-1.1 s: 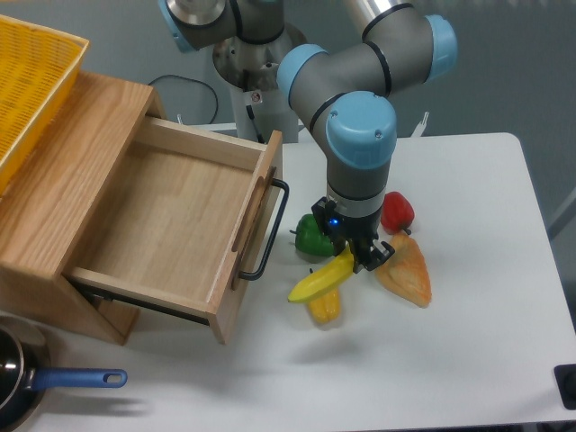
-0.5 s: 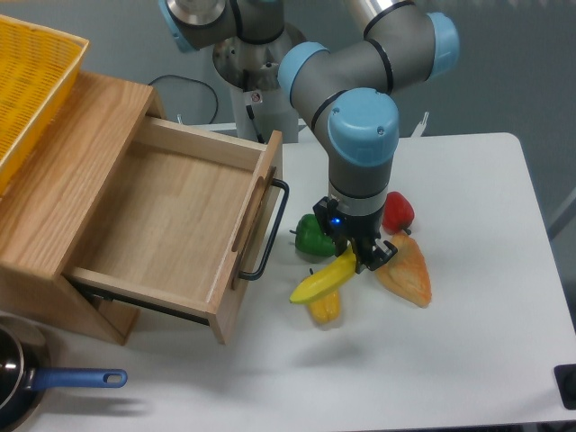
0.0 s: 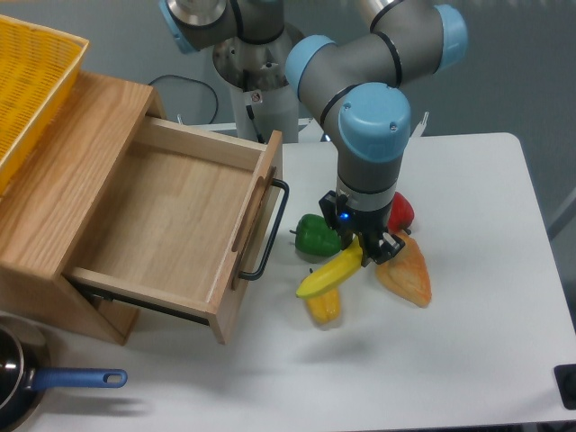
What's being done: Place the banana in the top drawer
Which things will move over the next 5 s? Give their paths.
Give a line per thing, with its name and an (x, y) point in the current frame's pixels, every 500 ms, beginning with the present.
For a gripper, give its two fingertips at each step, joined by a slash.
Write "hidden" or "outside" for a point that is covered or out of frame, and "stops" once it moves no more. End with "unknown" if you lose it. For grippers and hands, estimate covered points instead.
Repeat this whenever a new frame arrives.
yellow banana: (340, 262) (337, 249) (333, 228) (329, 206) (322, 186) (299, 166) (264, 168) (232, 182) (202, 195) (193, 209) (182, 219)
gripper: (367, 265)/(347, 251) (362, 251)/(341, 236) (358, 226)/(337, 212) (357, 205)/(336, 190) (350, 190)/(328, 175) (328, 164)/(306, 149) (285, 166)/(261, 152) (246, 176)/(221, 163) (232, 189)/(206, 176) (221, 200)/(195, 188) (211, 212)/(186, 201)

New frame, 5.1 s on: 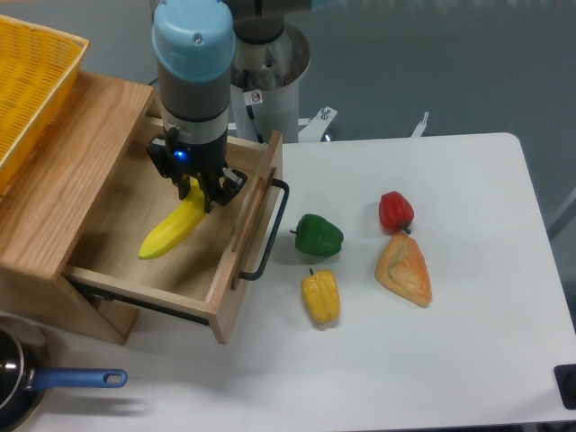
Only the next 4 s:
gripper: (210, 213)/(185, 202) (205, 218)/(181, 206) (202, 220)/(177, 208) (202, 219)/(171, 204) (207, 213)/(168, 193) (225, 193)/(188, 170) (272, 190)/(241, 163) (319, 183)/(289, 155) (359, 186)/(331, 153)

